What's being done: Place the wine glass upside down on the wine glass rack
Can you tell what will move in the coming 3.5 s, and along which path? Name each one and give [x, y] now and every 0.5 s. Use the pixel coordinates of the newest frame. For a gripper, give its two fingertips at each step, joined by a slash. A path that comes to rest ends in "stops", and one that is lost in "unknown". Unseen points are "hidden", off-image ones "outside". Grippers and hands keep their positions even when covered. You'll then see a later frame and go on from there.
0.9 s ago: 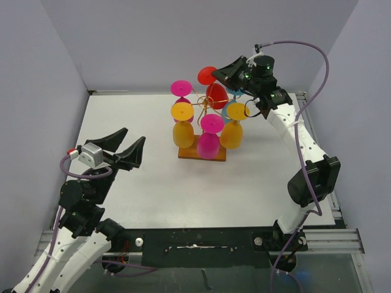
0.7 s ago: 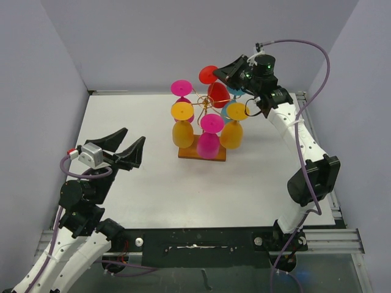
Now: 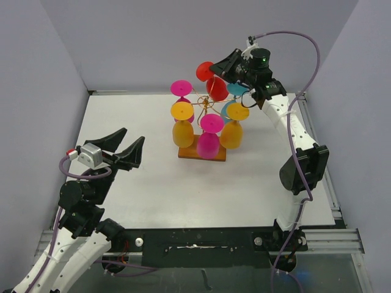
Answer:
red wine glass: [213, 82] [214, 84] [212, 87] [202, 92] stops
robot's left gripper: [127, 128]/[142, 134] [127, 128]/[142, 134] [127, 128]/[142, 134] [128, 125]/[144, 129] [127, 125]/[143, 128] [119, 133]/[135, 134] [114, 139]/[131, 139] [91, 139]/[108, 139]
robot's right gripper: [210, 67]/[211, 68] [207, 64]/[209, 66] [206, 65]/[209, 67] [204, 66]/[210, 70] [211, 61]/[220, 66] [252, 98]/[270, 105] [277, 143]/[299, 154] [312, 148]/[335, 163]

